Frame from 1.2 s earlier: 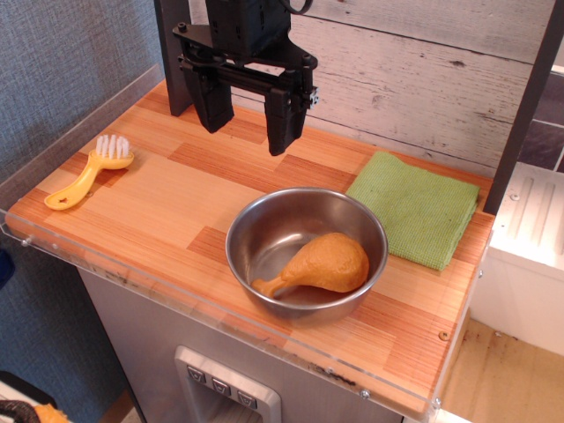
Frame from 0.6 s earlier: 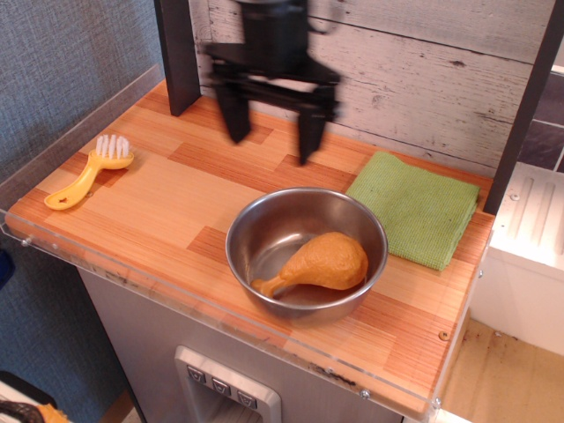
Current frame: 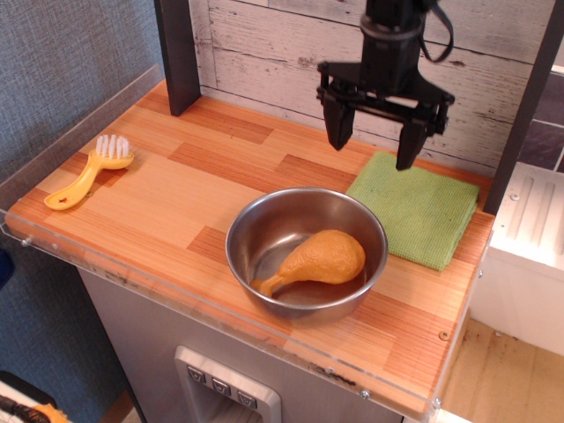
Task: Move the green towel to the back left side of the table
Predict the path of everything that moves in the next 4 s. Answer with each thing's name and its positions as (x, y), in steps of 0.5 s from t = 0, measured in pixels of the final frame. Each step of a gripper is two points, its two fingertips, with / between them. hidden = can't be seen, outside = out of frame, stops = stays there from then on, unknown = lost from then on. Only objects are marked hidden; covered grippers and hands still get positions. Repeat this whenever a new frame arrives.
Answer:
green towel: (412, 208) (413, 208) (419, 210) (391, 199) (279, 167) (270, 162) (261, 157) (251, 152) (249, 151)
black robot gripper: (337, 149)/(402, 169) (357, 188)/(418, 207) (372, 209)/(431, 230) (347, 197)/(403, 219) (243, 172)/(294, 187) (230, 144)/(281, 160) (217, 116)/(267, 133) (204, 88)/(254, 106) (201, 85)/(249, 104)

